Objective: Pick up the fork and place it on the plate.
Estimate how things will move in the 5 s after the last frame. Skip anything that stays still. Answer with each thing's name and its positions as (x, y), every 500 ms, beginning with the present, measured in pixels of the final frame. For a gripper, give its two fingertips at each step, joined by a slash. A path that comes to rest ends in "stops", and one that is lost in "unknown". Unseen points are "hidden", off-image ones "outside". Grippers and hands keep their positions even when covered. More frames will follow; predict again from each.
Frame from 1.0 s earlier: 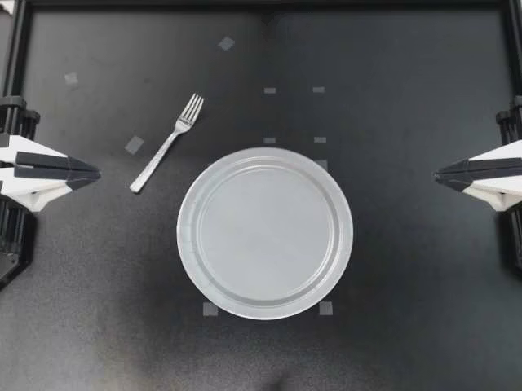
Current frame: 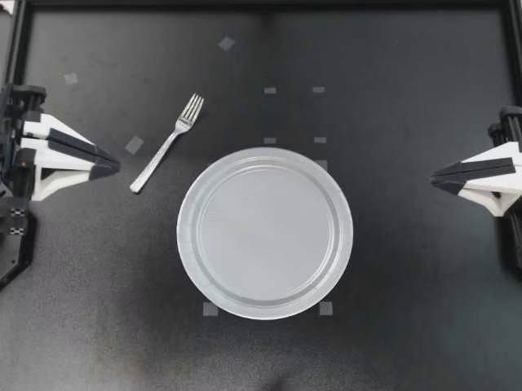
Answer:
silver fork: (167, 143) (167, 143) (167, 143) (167, 143) (167, 143) (167, 143) (167, 143) (169, 143) (186, 132) (235, 103) (259, 119)
robot's left gripper: (107, 161)/(107, 166) (103, 131)/(102, 180) (118, 108)/(133, 142) (169, 138)/(187, 167) (170, 114)/(190, 140) (158, 128)/(179, 152) (160, 128)/(180, 152) (167, 139)/(171, 144) (175, 126)/(177, 128) (248, 105)/(249, 109) (247, 122)/(247, 127)
robot's right gripper: (444, 177)/(444, 172) (446, 192)/(440, 158) (421, 194)/(419, 163) (412, 184)/(416, 157) (420, 189)/(422, 162) (418, 189)/(421, 162) (418, 195)/(419, 168) (418, 195)/(419, 168) (418, 193)/(419, 166) (372, 189)/(373, 139) (286, 206)/(285, 152)

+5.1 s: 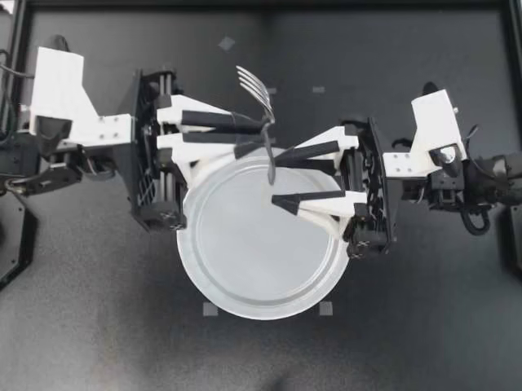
silver fork: (263, 122) (268, 124) (269, 128) (307, 176) (345, 225) (363, 259) (362, 248) (365, 239) (367, 232) stops
robot's left gripper: (251, 127)/(251, 132) (254, 132)/(255, 136) (254, 136)/(254, 140) (251, 113)/(256, 188) (182, 127)/(183, 198) (186, 131)/(187, 201) (188, 132)/(190, 203) stops
robot's right gripper: (283, 208)/(280, 152) (281, 199)/(279, 169) (281, 197)/(279, 185) (282, 199)/(281, 187) (388, 231)/(388, 220) (414, 286)/(415, 277) (416, 274)/(418, 266) (417, 258)/(421, 250) (416, 258)/(420, 250) (411, 269)/(424, 242) (375, 264)/(383, 233)

